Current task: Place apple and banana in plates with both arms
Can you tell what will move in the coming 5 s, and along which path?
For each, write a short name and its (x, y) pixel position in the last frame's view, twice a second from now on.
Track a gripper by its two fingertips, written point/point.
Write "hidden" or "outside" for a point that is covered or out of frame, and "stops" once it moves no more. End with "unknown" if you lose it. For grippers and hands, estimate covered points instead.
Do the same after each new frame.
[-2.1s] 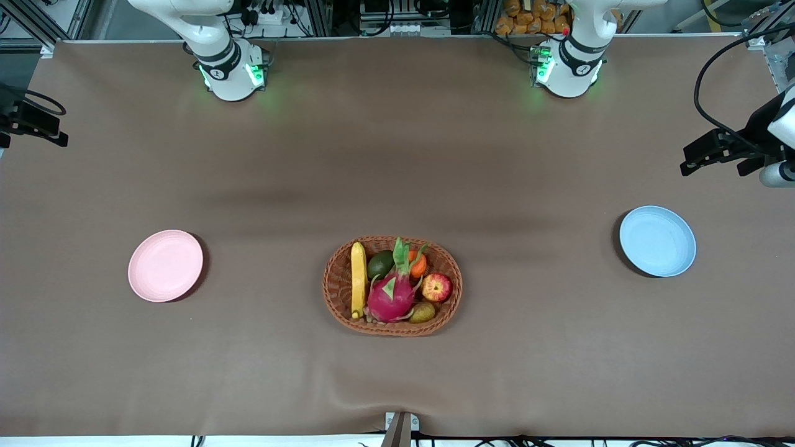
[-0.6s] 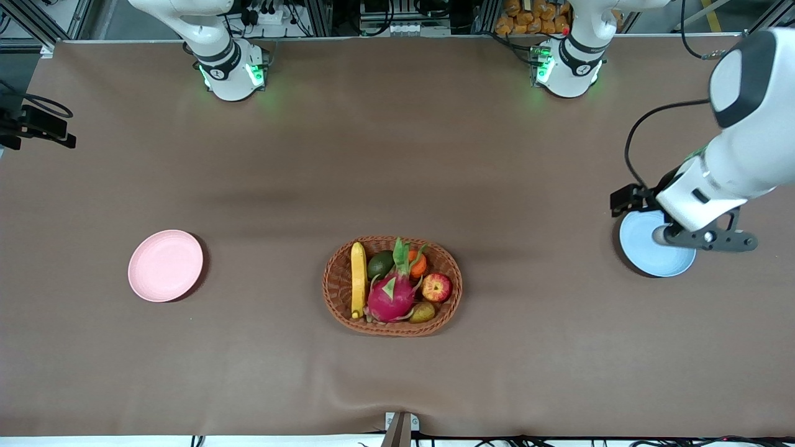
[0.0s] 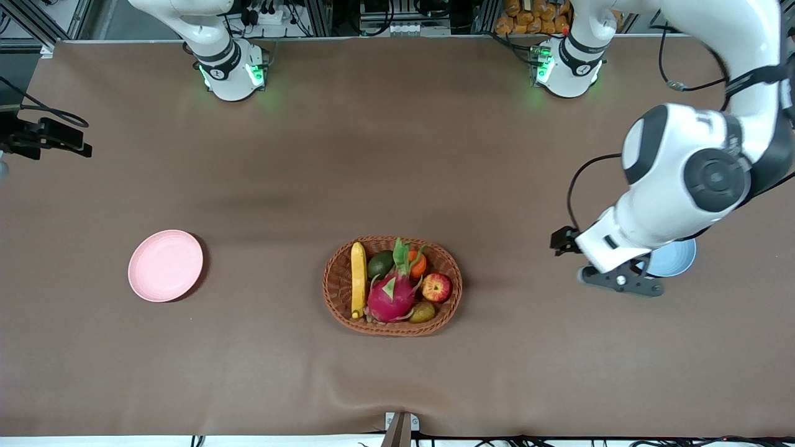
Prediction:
red apple: (436, 288) (436, 288) (436, 288) (436, 288) (436, 288) (436, 288) (436, 288) (436, 288) (436, 289) (435, 290) (462, 282)
robot's left gripper: (560, 252)/(604, 261) (512, 275)/(553, 286) (478, 281)/(516, 292) (442, 282)/(478, 293) (433, 285)/(468, 296) (424, 284)/(458, 296) (420, 282)/(451, 294) (420, 282)/(450, 293) (421, 282)/(450, 293) (423, 286)/(447, 295) (438, 272)/(466, 281)
robot's right gripper: (41, 155)/(89, 152) (57, 162)/(102, 159) (66, 169)/(110, 166) (89, 179)/(128, 176) (101, 184)/(138, 181) (115, 193)/(150, 190) (124, 193)/(158, 189) (125, 193)/(158, 189) (125, 193)/(158, 189) (125, 193)/(159, 189) (135, 201)/(169, 196)

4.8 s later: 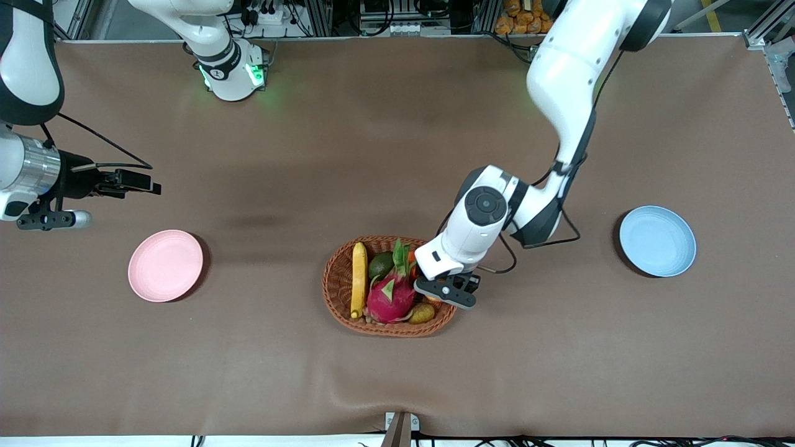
red apple: (436, 288) (490, 274) (544, 261) (603, 249) (660, 237) (664, 239) (665, 239) (665, 236) (666, 235) hidden hidden
yellow banana: (358, 279) (358, 279) (358, 279) (358, 279) (358, 279) (358, 279) (358, 279) (359, 281) (339, 283) (282, 286) (225, 290)
robot's left gripper: (426, 283)/(452, 293) (465, 269)/(495, 277) (539, 266)/(569, 271) (592, 241)/(621, 248) (649, 232)/(677, 241) (660, 233)/(687, 243) (656, 234)/(681, 243) (653, 230)/(684, 241) (659, 239)/(694, 252) (659, 250)/(698, 264) (630, 245)/(673, 256)
robot's right gripper: (125, 194)/(159, 190) (168, 222)/(203, 218) (235, 256)/(270, 249) (303, 270)/(338, 265) (324, 271)/(358, 264) (339, 262)/(371, 254) (346, 262)/(372, 255) (351, 263)/(367, 259) (346, 267)/(360, 264) (303, 272)/(318, 271) (246, 265)/(261, 265)

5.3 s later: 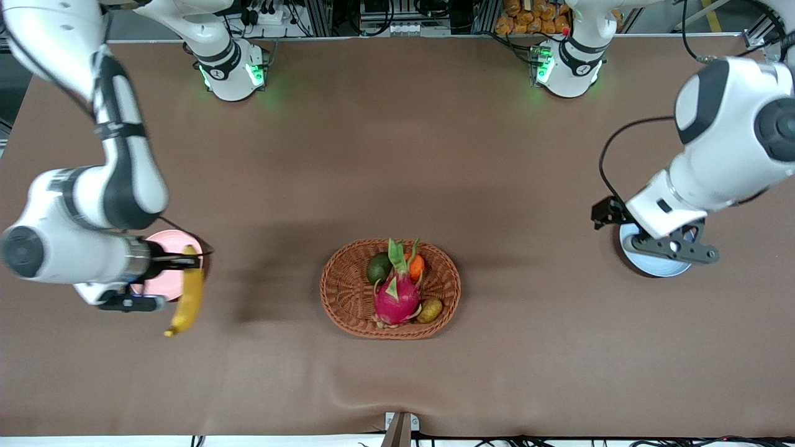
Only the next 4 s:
yellow banana: (189, 292) (186, 280) (184, 267) (179, 258) stops
robot's left gripper: (599, 227)/(645, 236) (619, 219)/(669, 224) (641, 218)/(693, 221) (697, 197)/(754, 198) (704, 177)/(762, 178) (702, 178)/(758, 178) (702, 179)/(758, 178) (700, 178)/(756, 178) (696, 179)/(751, 179)
robot's right gripper: (185, 263)/(200, 263) (122, 256)/(135, 254) (153, 247)/(163, 246) (130, 251)/(160, 245) (53, 217)/(98, 210) (55, 158)/(105, 157) (49, 148)/(99, 148) stops

